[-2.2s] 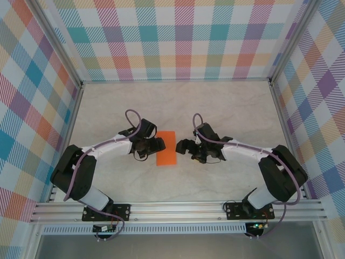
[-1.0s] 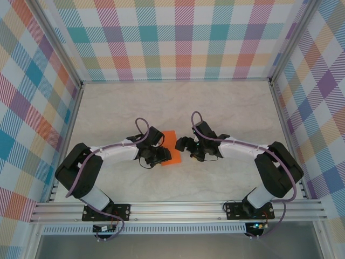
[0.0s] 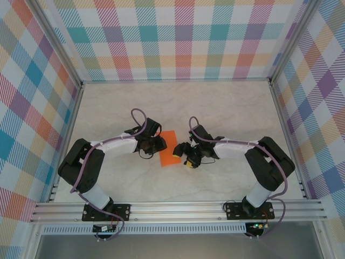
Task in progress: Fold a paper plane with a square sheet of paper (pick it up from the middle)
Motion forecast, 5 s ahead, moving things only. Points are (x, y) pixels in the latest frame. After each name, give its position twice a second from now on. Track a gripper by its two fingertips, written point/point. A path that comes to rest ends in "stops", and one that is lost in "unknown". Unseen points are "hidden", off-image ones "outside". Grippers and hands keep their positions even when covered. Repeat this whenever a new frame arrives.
robot's left gripper: (159, 149)/(164, 147) (159, 148)/(164, 147) (159, 149)/(163, 148) (160, 150)/(164, 148) (160, 147)/(164, 145) (163, 146)/(166, 145) (164, 148)/(165, 147) (164, 148)/(165, 147) (164, 148)/(165, 147) (164, 143)/(166, 142) (164, 146)/(165, 146)
robot's right gripper: (174, 156)/(184, 163) (175, 158)/(180, 162) (174, 156)/(179, 159) (173, 155)/(177, 158) (181, 161)/(181, 161) (183, 162)/(183, 162) (179, 157)/(179, 157) (172, 153)/(172, 153) (170, 153)/(170, 153) stops

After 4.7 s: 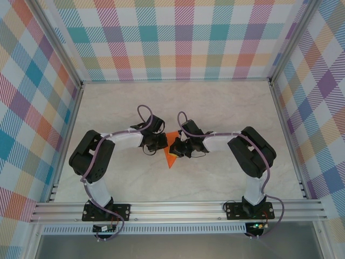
robot's left gripper: (164, 145)/(165, 145) (164, 146)/(165, 146) (164, 146)/(165, 146) (164, 146)/(165, 146) (162, 146)/(163, 146) (151, 138)/(153, 138) (155, 144)/(156, 143) (161, 145)/(162, 144) stops

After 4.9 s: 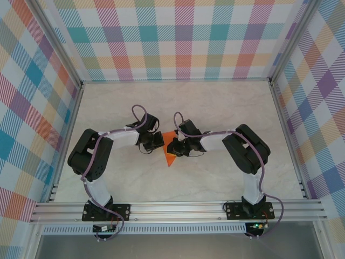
robot's left gripper: (162, 145)/(163, 145) (162, 145)/(163, 145) (161, 145)/(162, 144) (162, 160)/(165, 158) (166, 159)/(168, 158) stops

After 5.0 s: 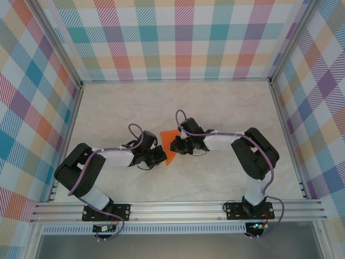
robot's left gripper: (166, 159)/(166, 159) (166, 159)/(166, 159) (163, 159)/(166, 157) (169, 160)/(171, 159) (169, 162)/(170, 161) (169, 162)/(171, 162) (170, 165)/(172, 164) (166, 163)/(168, 162) stops
robot's right gripper: (171, 150)/(172, 151) (171, 152)/(172, 153) (171, 152)/(173, 153) (172, 152)/(173, 153) (172, 152)/(173, 153) (172, 152)/(173, 153) (172, 152)/(173, 153) (172, 152)/(173, 153) (172, 152)/(173, 153) (172, 152)/(172, 152) (172, 157)/(172, 157)

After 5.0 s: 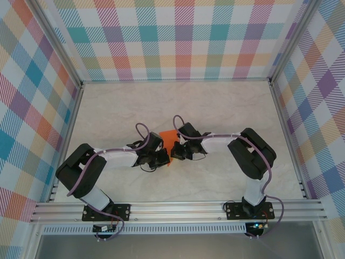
orange sheet of paper: (170, 145) (170, 145) (170, 145) (170, 147) (170, 147) (170, 147) (170, 146) (170, 146) (178, 144) (187, 144) (187, 142)
robot's left gripper: (168, 162)/(169, 162) (168, 163)/(168, 163) (168, 163)/(168, 163) (164, 163)/(167, 163) (159, 155)/(165, 153) (162, 153)/(166, 152) (159, 155)/(163, 154) (158, 156)/(162, 156) (157, 154)/(165, 153) (157, 155)/(174, 156) (162, 153)/(178, 157)
robot's right gripper: (172, 157)/(172, 157) (174, 153)/(174, 153) (182, 142)/(182, 142) (184, 140)/(187, 141) (182, 145)/(189, 149) (179, 147)/(187, 151) (175, 148)/(182, 152) (171, 150)/(175, 152) (179, 150)/(179, 150) (189, 153)/(189, 153) (189, 152)/(189, 152)

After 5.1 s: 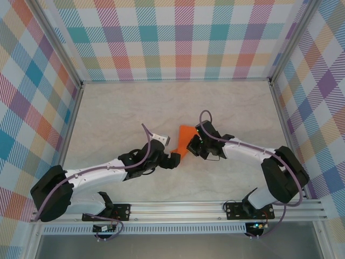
orange sheet of paper: (187, 142) (188, 145) (190, 148) (191, 150) (191, 151) stops
robot's left gripper: (162, 151)/(178, 156) (161, 151)/(175, 155) (169, 155)/(179, 160) (175, 157)/(184, 165) (180, 159)/(187, 167) (181, 159)/(186, 164) (183, 162)/(184, 163) (184, 164)/(185, 164) (184, 163)/(185, 163) (183, 164)/(185, 164) (179, 161)/(185, 162)
robot's right gripper: (188, 149)/(188, 149) (186, 145)/(186, 145) (187, 151)/(187, 151) (190, 156)/(190, 156) (191, 157)/(191, 157) (191, 155)/(192, 157) (191, 147)/(196, 154) (197, 147)/(204, 153) (195, 153)/(199, 155) (192, 152)/(196, 154) (191, 152)/(196, 155)

